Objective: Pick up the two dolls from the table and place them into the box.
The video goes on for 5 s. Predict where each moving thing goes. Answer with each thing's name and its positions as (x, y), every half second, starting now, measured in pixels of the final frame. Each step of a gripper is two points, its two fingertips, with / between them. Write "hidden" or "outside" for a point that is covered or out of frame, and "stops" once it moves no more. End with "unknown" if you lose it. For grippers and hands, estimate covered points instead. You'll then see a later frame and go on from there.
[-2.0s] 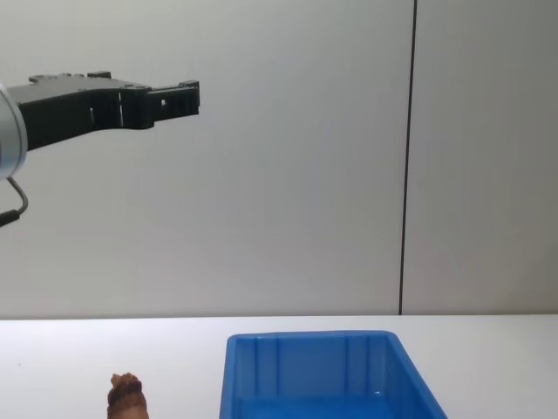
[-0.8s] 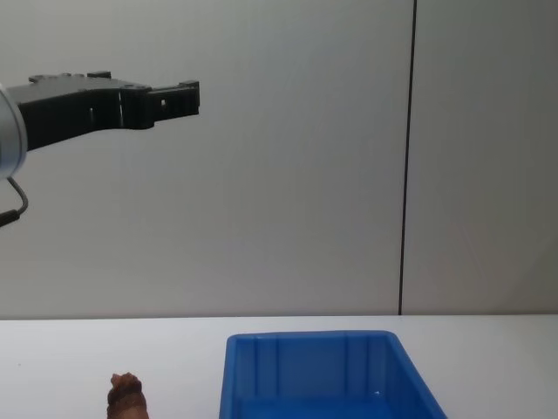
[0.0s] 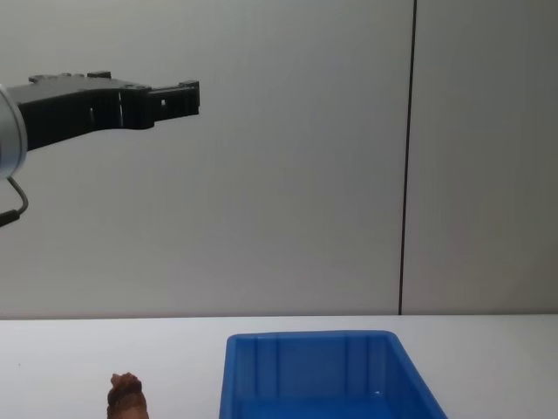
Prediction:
pink toy pig: hidden hidden hidden hidden hidden hidden hidden (555, 381) (545, 321) (482, 267) (401, 265)
right gripper: outside outside outside outside outside outside outside outside (534, 328)/(556, 314) (472, 290)/(496, 277) (392, 287)/(416, 274)

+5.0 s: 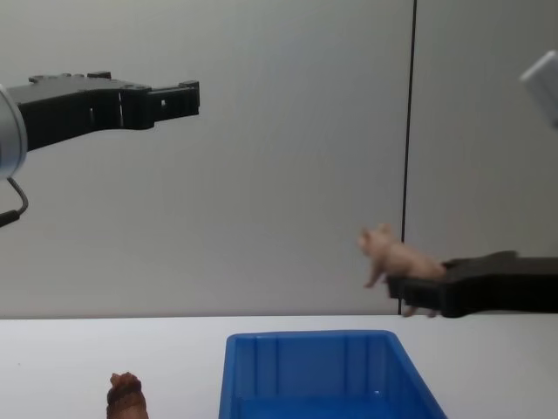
right gripper: (392, 287)/(416, 274) (313, 317)/(354, 302) (298, 311)/(353, 294) (416, 306)/(456, 290) (534, 300)/(556, 286) outside outside outside outside outside outside

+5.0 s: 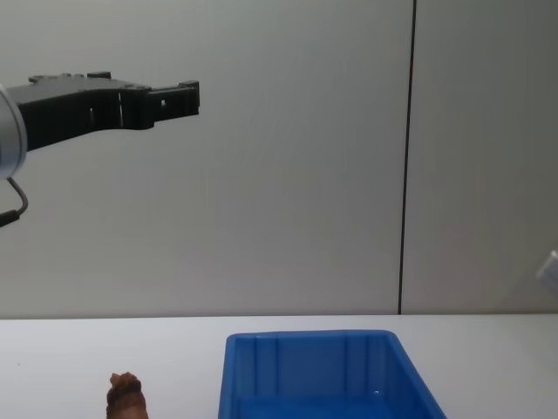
rounded blue toy: hidden (492, 417) (492, 385) (469, 361) (430, 342) (391, 324) hidden hidden hidden hidden hidden
right gripper: outside outside (480, 390)/(504, 375) (457, 378)/(481, 364) (419, 358)/(443, 344) (381, 338)/(405, 324) (352, 369)/(383, 352) (336, 387)/(378, 366) (378, 297)/(424, 285) (451, 226)/(493, 224) (528, 196)/(556, 196)

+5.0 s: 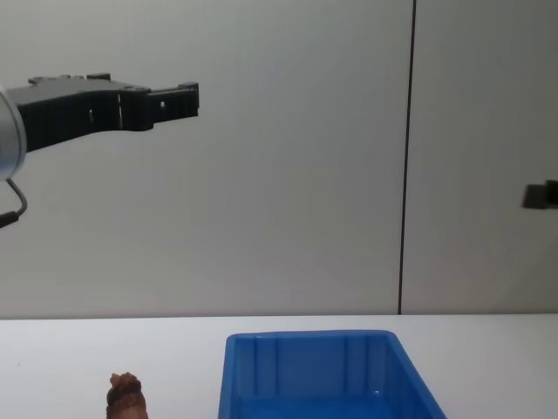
left gripper: (193, 99)/(102, 87) (171, 134)/(81, 126) (146, 206)/(58, 200) (166, 301)/(78, 295) (187, 368)/(103, 360) (174, 394)/(92, 388) (175, 392)/(83, 391) (171, 407)/(76, 407) (179, 411)/(86, 415) (175, 417)/(86, 417) (172, 417)/(97, 417)

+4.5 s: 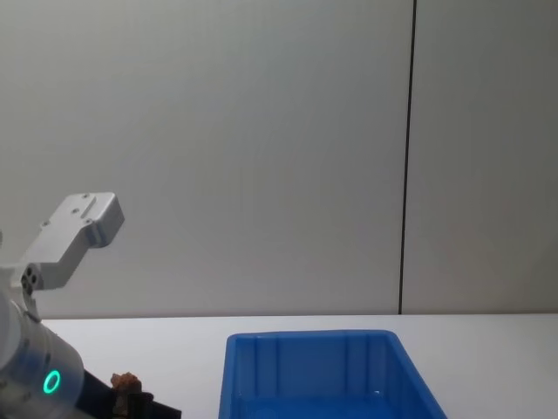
brown toy lion: (127, 404) (127, 404) (127, 404) (134, 401) (145, 383) (157, 311) (196, 262) (268, 260) (339, 353) (314, 391) (281, 379)
left gripper: (175, 417)/(86, 417) (172, 417)/(97, 417) (168, 417)/(107, 417) (165, 417)/(120, 417) (165, 399)/(134, 403) (177, 324)/(147, 327) (217, 274)/(188, 278) (289, 272)/(262, 276) (348, 282)/(309, 290) (374, 276)/(311, 291) (359, 239)/(286, 253)

